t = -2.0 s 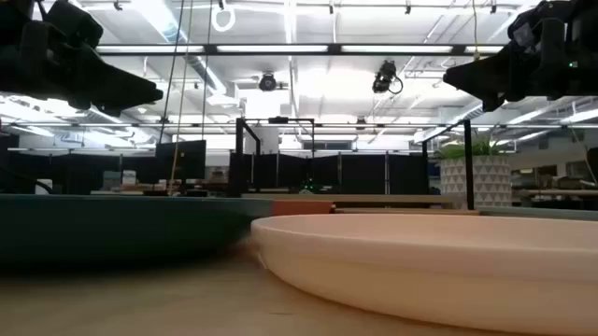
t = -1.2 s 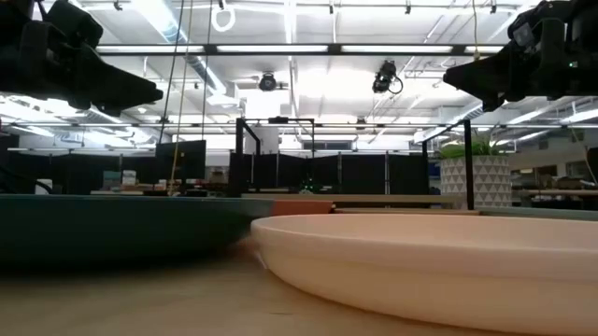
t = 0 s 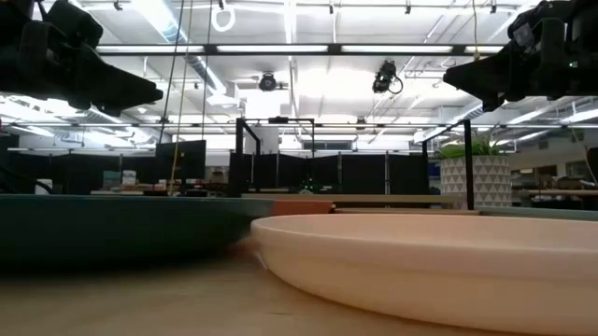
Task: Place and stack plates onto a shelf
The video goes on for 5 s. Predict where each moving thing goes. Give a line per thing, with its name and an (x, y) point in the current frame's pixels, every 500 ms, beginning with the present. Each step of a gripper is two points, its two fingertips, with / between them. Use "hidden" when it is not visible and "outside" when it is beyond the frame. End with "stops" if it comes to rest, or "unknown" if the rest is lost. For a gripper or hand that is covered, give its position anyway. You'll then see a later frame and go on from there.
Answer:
red-orange plate: (254, 214) (254, 214) (254, 214) (254, 214) (254, 214) (254, 214) (254, 214) (255, 206) (277, 174) (299, 174) (291, 176)
robot's left gripper: (162, 96)/(155, 90) (163, 89)/(156, 81) (160, 75)/(150, 63) (159, 46)/(148, 31) (160, 47)/(149, 31) (160, 49)/(149, 34) (160, 52)/(149, 38) (160, 55)/(149, 41) stops
robot's right gripper: (444, 74)/(442, 78) (445, 65)/(442, 71) (432, 95)/(430, 101) (385, 121)/(381, 122) (322, 158)/(311, 151) (306, 203)/(292, 193) (307, 217)/(300, 211) (304, 213)/(302, 213) (311, 165)/(310, 164) (320, 175)/(320, 174) (302, 176)/(302, 176)

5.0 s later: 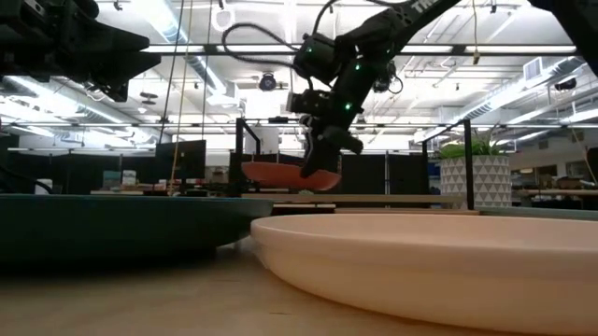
robot's left gripper: (160, 58)/(149, 44) (160, 58)/(150, 45) (160, 58)/(150, 45) (160, 59)/(150, 45) (160, 58)/(150, 45) (162, 65)/(153, 52) (146, 121)/(140, 111) (128, 176)/(124, 174) (119, 212)/(116, 217) (95, 208)/(95, 208) (91, 132)/(90, 132)
robot's right gripper: (302, 176)/(302, 176) (301, 179)/(301, 178) (306, 182)/(305, 181) (298, 157)/(294, 153) (273, 125)/(268, 129) (253, 133)/(247, 133) (263, 135)/(259, 132) (284, 149)/(279, 145) (286, 150)/(282, 147) (288, 151)/(283, 147) (312, 143)/(304, 137)

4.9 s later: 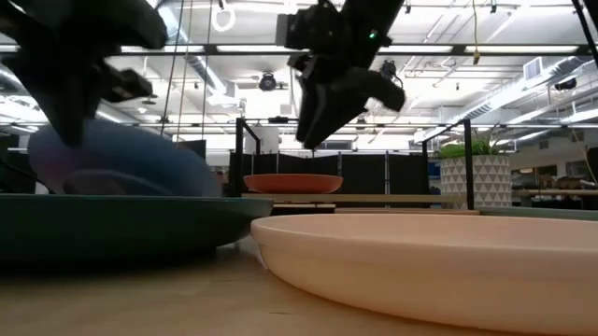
blue plate: (124, 171) (178, 147) (216, 132) (230, 130) (247, 131) (276, 144) (295, 137) (298, 141) (292, 154) (292, 164) (292, 173)
robot's left gripper: (79, 143)/(79, 143) (139, 117)/(139, 117) (162, 108)/(162, 107) (176, 106)/(174, 105) (205, 87)/(188, 87) (166, 73)/(147, 72) (164, 83)/(151, 81) (164, 81)/(155, 78) stops
robot's right gripper: (309, 147)/(301, 141) (295, 131)/(285, 125) (287, 125)/(276, 119) (286, 126)/(285, 125) (293, 130)/(290, 129) (330, 140)/(327, 138) (330, 128)/(328, 127) (316, 146)/(315, 144) (316, 163)/(315, 161) (316, 171)/(313, 168) (317, 168)/(313, 163)

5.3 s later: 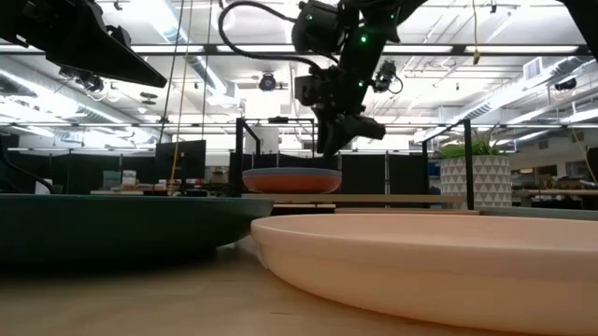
peach plate: (407, 219) (407, 219) (407, 219) (402, 212) (389, 194) (383, 176) (401, 159) (402, 166) (396, 175) (390, 185) (388, 189)
robot's left gripper: (164, 82)/(156, 77) (163, 83)/(153, 79) (161, 87)/(151, 83) (161, 87)/(151, 83) (160, 89)/(150, 86) (160, 89)/(150, 86) (158, 94)/(148, 91) (156, 97)/(145, 94) (155, 98)/(145, 94) (155, 98)/(145, 94) (157, 117)/(153, 119)
robot's right gripper: (325, 158)/(320, 153) (336, 161)/(333, 162) (381, 195)/(377, 194) (424, 226)/(419, 223) (429, 227)/(429, 227) (408, 165)/(408, 165) (419, 159)/(418, 159) (411, 169)/(410, 169) (399, 186)/(399, 185) (391, 187)/(390, 186) (401, 170)/(400, 169)

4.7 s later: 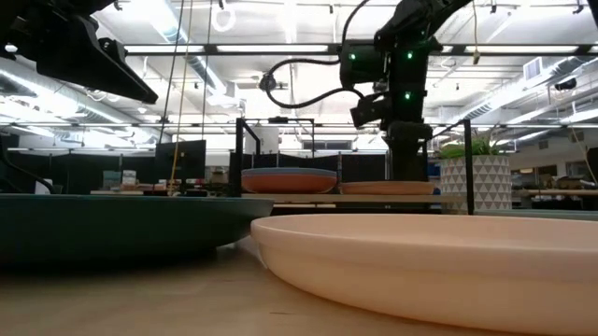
pale green plate: (559, 222) (559, 222) (559, 222) (533, 217) (502, 210) (430, 159) (393, 145) (384, 162) (388, 173) (389, 182) (389, 184)
robot's left gripper: (155, 98)/(145, 94) (159, 120)/(156, 123) (160, 120)/(156, 123) (162, 117)/(158, 121) (167, 111)/(162, 115) stops
robot's right gripper: (397, 180)/(396, 179) (413, 169)/(412, 168) (512, 206)/(509, 203) (548, 228)/(546, 224) (527, 217)/(526, 217) (461, 159)/(461, 159) (412, 147)/(411, 146) (399, 166)/(398, 165) (400, 172)/(400, 172) (394, 172)/(393, 171) (395, 170)/(394, 169)

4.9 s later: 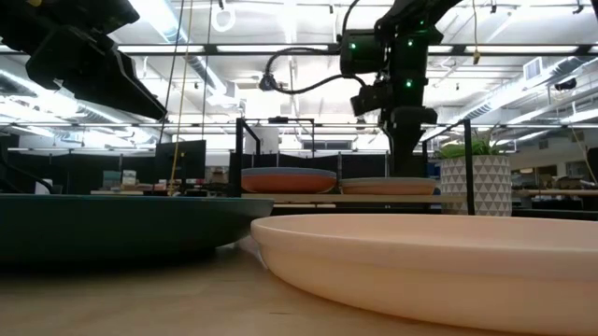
beige plate: hidden hidden hidden hidden hidden hidden hidden hidden (593, 211) (477, 145) (390, 129)
robot's left gripper: (166, 112)/(162, 114) (166, 112)/(163, 113) (180, 91)/(175, 95) (219, 58)/(216, 61) (243, 48)/(242, 48) (247, 52)/(246, 52) (246, 55)/(246, 56) (246, 56)/(245, 57) (244, 53)/(242, 51) (227, 38)/(217, 27) (218, 41)/(206, 26)
robot's right gripper: (397, 171)/(396, 170) (396, 160)/(394, 160) (435, 136)/(433, 140) (575, 91)/(573, 100) outside outside outside outside outside (541, 135)/(540, 134) (417, 136)/(417, 135)

